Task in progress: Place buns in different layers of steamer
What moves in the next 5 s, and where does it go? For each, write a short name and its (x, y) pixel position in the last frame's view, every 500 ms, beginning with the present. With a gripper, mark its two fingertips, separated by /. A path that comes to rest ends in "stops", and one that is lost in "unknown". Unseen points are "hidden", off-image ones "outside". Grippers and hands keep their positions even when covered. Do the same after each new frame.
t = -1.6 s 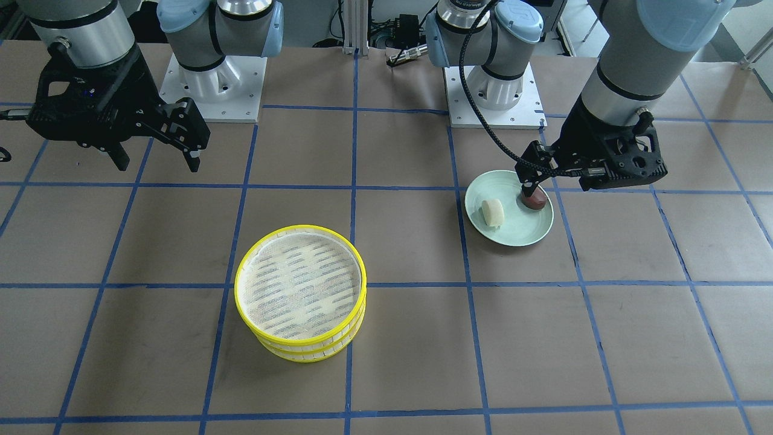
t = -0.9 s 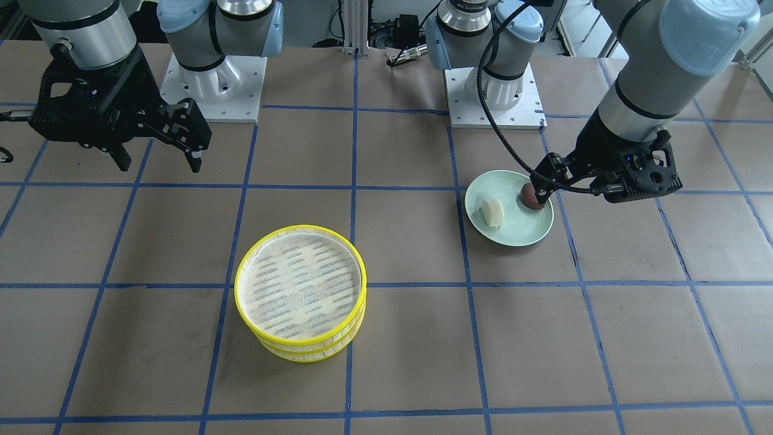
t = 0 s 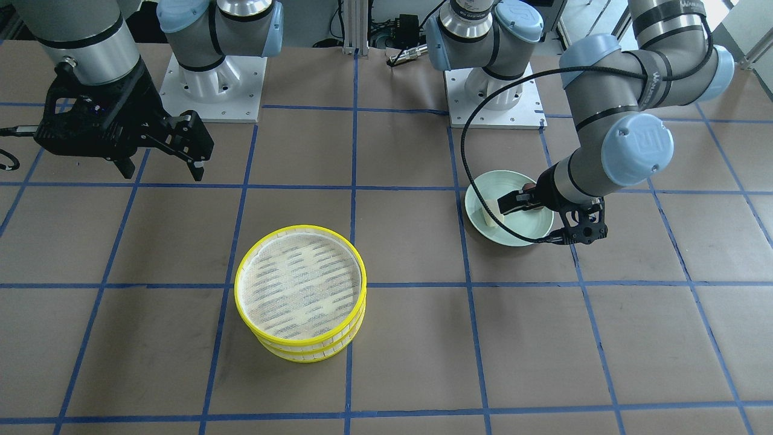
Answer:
white bun: (493, 213) (493, 213) (493, 213) (493, 213) (493, 213) (493, 213) (493, 213) (493, 213) (493, 213) (506, 212) (526, 212)
robot's left gripper: (546, 203)/(505, 210) (535, 211)/(496, 218) (528, 212)/(490, 219) (524, 213)/(487, 220) (518, 209)/(482, 215) (518, 206)/(485, 211) (516, 206)/(484, 212) (514, 208)/(483, 214) (508, 210)/(480, 214) (502, 211)/(487, 214) (515, 216)/(508, 217)
robot's right gripper: (198, 176)/(135, 174) (206, 176)/(144, 173) (211, 177)/(150, 174) (212, 178)/(151, 175) (214, 178)/(152, 176) (214, 185)/(154, 183) (215, 186)/(154, 184) (215, 186)/(154, 184) (215, 186)/(154, 184) (215, 187)/(155, 184) (219, 217)/(160, 215)

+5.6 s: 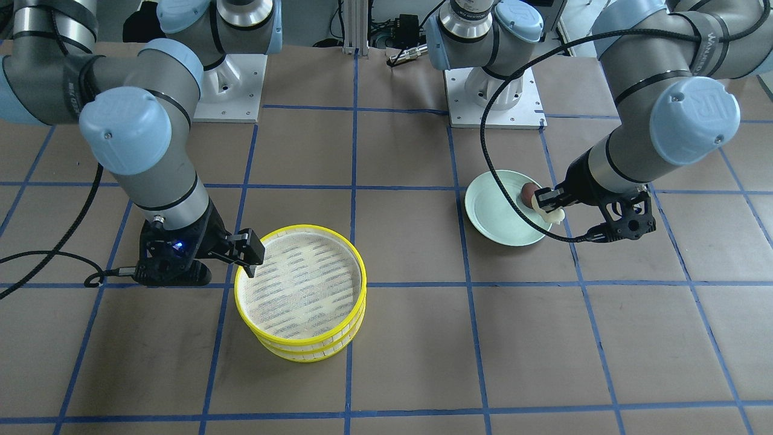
white bun: (548, 211) (548, 212) (548, 213) (549, 214) (549, 214) (545, 216) (515, 226) (443, 245) (371, 263) hidden hidden
yellow-rimmed steamer layer: (301, 286) (301, 286) (301, 286) (300, 287) (297, 287) (282, 284) (236, 275) (175, 270) (114, 265) (96, 263) (97, 263)
robot's left gripper: (551, 207)/(546, 208) (551, 210)/(547, 211) (549, 210)/(545, 211) (549, 210)/(545, 211) (550, 210)/(546, 211) (549, 210)/(545, 211) (510, 229)/(506, 229) (443, 251)/(439, 251) (366, 262)/(362, 262) (338, 281)/(334, 280) (333, 285)/(323, 283)
robot's right gripper: (249, 270)/(196, 270) (262, 283)/(213, 284) (264, 285)/(219, 286) (256, 288)/(236, 289) (246, 288)/(241, 288) (232, 282)/(227, 282) (164, 276)/(159, 276) (60, 270)/(55, 270) (30, 266)/(25, 266) stops

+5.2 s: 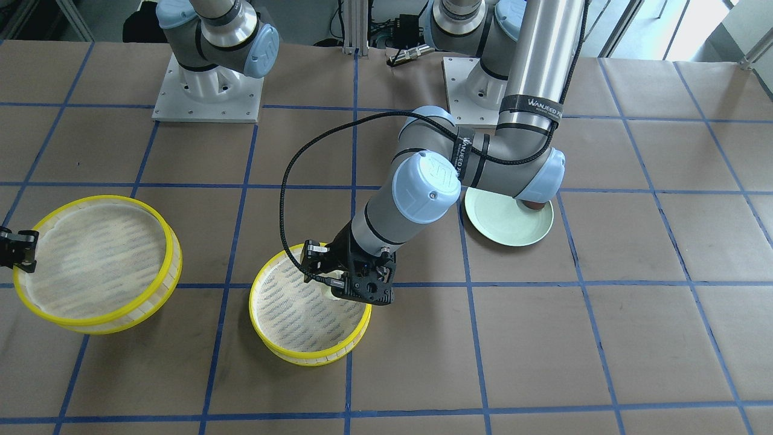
yellow-rimmed steamer layer: (98, 263) (98, 263) (98, 263) (124, 268) (190, 280) (240, 287) (278, 290) (299, 291) stops
robot's left gripper: (335, 285)/(310, 280) (339, 283)/(300, 277) (338, 278)/(291, 270) (412, 258)/(362, 257) (512, 233)/(465, 237) (562, 211)/(519, 222) (552, 195)/(516, 212) (549, 189)/(516, 208) (551, 191)/(521, 209) (547, 188)/(519, 205) (551, 184)/(523, 201)
robot's right gripper: (33, 266)/(27, 267) (34, 266)/(28, 267) (33, 266)/(28, 266) (37, 265)/(31, 266) (104, 272)/(98, 272) (205, 277)/(200, 276) (234, 279)/(230, 278) (242, 278)/(238, 277) stops

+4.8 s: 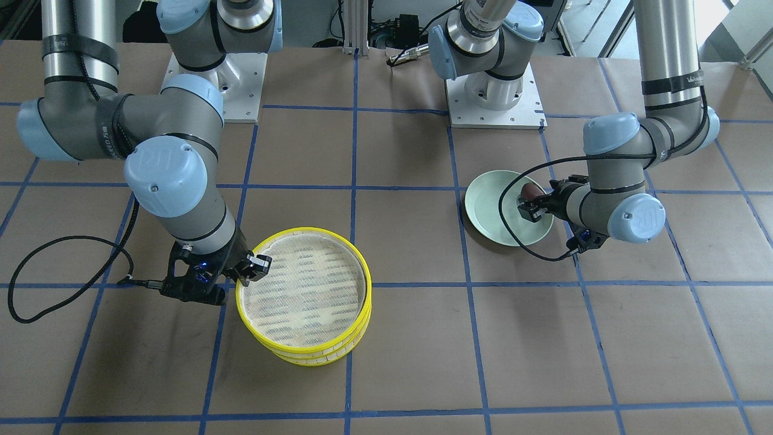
brown bun: (533, 196) (533, 196) (533, 196) (533, 196) (531, 200) (528, 206) (514, 216) (490, 230) (466, 244) (426, 255) (378, 266)
robot's left gripper: (549, 184)/(521, 201) (549, 188)/(523, 203) (548, 193)/(525, 207) (546, 197)/(526, 209) (545, 198)/(528, 209) (538, 206)/(531, 210) (536, 221)/(533, 222) (536, 228)/(533, 229) (488, 243)/(485, 244) (423, 272)/(420, 272) (360, 283)/(356, 284)
robot's right gripper: (247, 279)/(242, 278) (248, 279)/(243, 278) (250, 280)/(241, 278) (255, 280)/(231, 277) (245, 256)/(200, 250) (181, 202)/(121, 199) (152, 172)/(85, 170) (152, 173)/(87, 171) stops

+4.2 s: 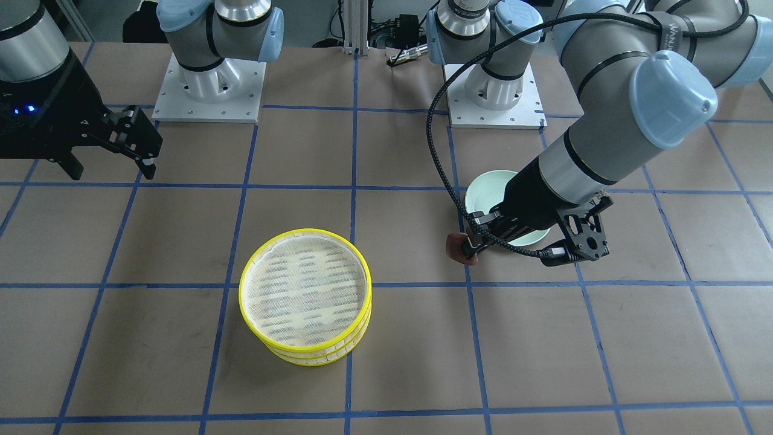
brown bun: (459, 248) (411, 259) (363, 269) (315, 280) (302, 291) (295, 302) (292, 305) (293, 302) stops
robot's left gripper: (470, 251)/(467, 251) (399, 281)/(396, 282) (345, 280)/(342, 280) (321, 285)/(316, 285) (328, 283)/(303, 290) (359, 282)/(315, 292) (451, 275)/(405, 282) (559, 229)/(509, 238) (591, 202)/(537, 210) (576, 193)/(523, 199) (558, 190)/(505, 193)

